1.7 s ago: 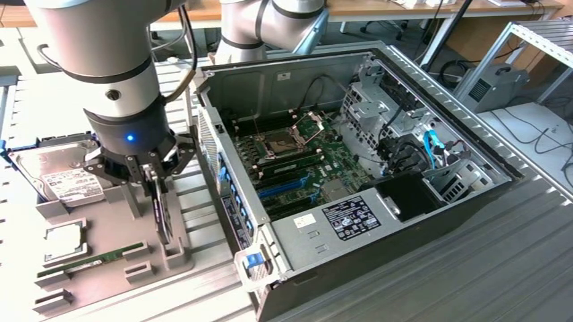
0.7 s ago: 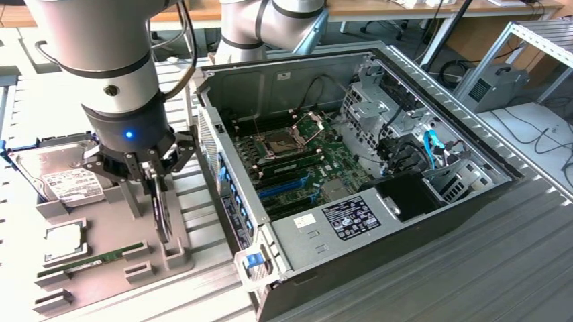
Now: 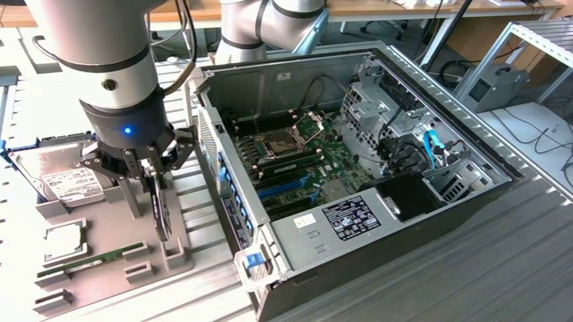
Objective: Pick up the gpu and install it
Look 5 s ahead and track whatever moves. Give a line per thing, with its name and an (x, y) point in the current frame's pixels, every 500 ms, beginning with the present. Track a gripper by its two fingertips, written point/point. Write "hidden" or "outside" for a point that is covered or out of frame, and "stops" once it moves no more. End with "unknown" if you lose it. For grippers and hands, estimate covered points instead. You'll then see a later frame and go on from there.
graphics card: (159, 201) (159, 200) (158, 199) (158, 198) (157, 197) (157, 195) (157, 194) (156, 193) stops
gripper: (163, 185)/(150, 188) (162, 184)/(150, 187) (162, 183)/(150, 186) (162, 182)/(149, 185) (161, 181)/(149, 184) (161, 179)/(148, 182) (161, 178)/(148, 181) (160, 177)/(147, 179) stops

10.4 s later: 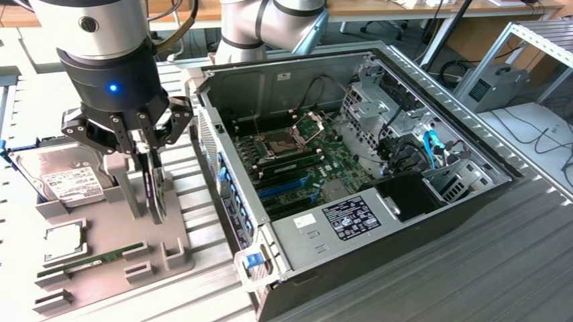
graphics card: (153, 179) (153, 178) (153, 177) (152, 176) (152, 174) (152, 173) (152, 172) stops
gripper: (157, 163)/(143, 165) (156, 162)/(143, 164) (156, 160)/(142, 163) (156, 159)/(142, 162) (155, 158)/(142, 161) (155, 157)/(141, 160) (155, 156)/(141, 159) (155, 155)/(141, 158) stops

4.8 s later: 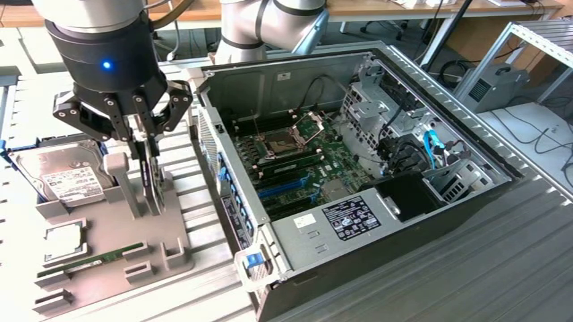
graphics card: (150, 168) (150, 167) (150, 166) (150, 165) (150, 163) (150, 162) (149, 161) (149, 159) (148, 157) stops
gripper: (154, 152)/(140, 154) (154, 151)/(140, 153) (154, 150)/(140, 152) (154, 149)/(140, 151) (154, 148)/(139, 150) (153, 146)/(139, 148) (153, 144)/(138, 147) (153, 143)/(138, 145) stops

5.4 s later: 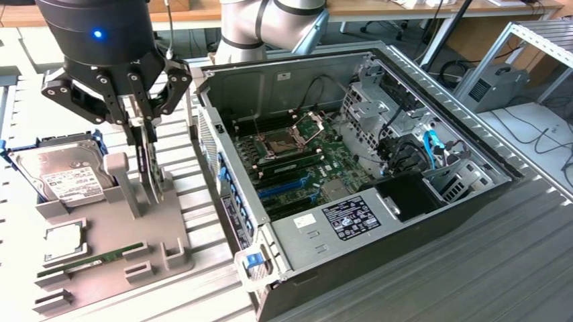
graphics card: (148, 153) (147, 151) (146, 150) (146, 148) (146, 147) (145, 144) (144, 142) (143, 141) (143, 139) stops
gripper: (151, 138)/(136, 140) (151, 137)/(136, 139) (151, 135)/(136, 138) (151, 134)/(135, 136) (150, 132)/(135, 135) (150, 130)/(134, 133) (149, 128)/(133, 130) (148, 126)/(133, 128) (148, 125)/(132, 127) stops

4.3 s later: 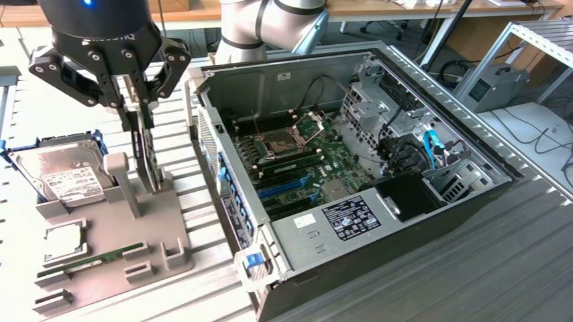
graphics card: (142, 138) (142, 136) (141, 135) (140, 131) (138, 126) (156, 117) (180, 111) (188, 110) (191, 109) (195, 108) (198, 107)
gripper: (148, 124)/(132, 126) (147, 122)/(132, 124) (147, 120)/(131, 122) (146, 118)/(130, 120) (146, 116)/(130, 119) (155, 105)/(138, 107) (183, 101)/(168, 103) (192, 99)/(177, 101) (195, 99)/(180, 101) (199, 98)/(184, 100) (203, 98)/(188, 100)

